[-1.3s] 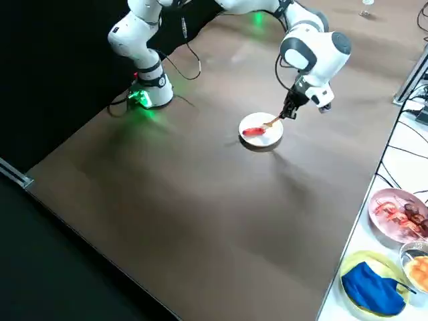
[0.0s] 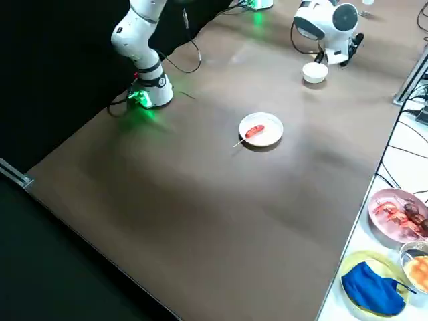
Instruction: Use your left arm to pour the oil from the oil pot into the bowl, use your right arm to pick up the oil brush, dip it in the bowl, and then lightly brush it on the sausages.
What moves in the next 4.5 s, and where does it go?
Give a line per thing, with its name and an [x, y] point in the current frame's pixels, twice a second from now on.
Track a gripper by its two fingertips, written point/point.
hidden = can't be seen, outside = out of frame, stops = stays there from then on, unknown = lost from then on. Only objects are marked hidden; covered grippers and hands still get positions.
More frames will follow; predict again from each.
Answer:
robot's right gripper: [320, 55]/[321, 54] [324, 61]/[324, 60] [319, 70]/[319, 70] [317, 72]/[317, 71] [315, 76]/[318, 73] [313, 79]/[323, 69] [315, 80]/[326, 67] [290, 77]/[300, 62] [267, 51]/[277, 33] [261, 40]/[272, 23]

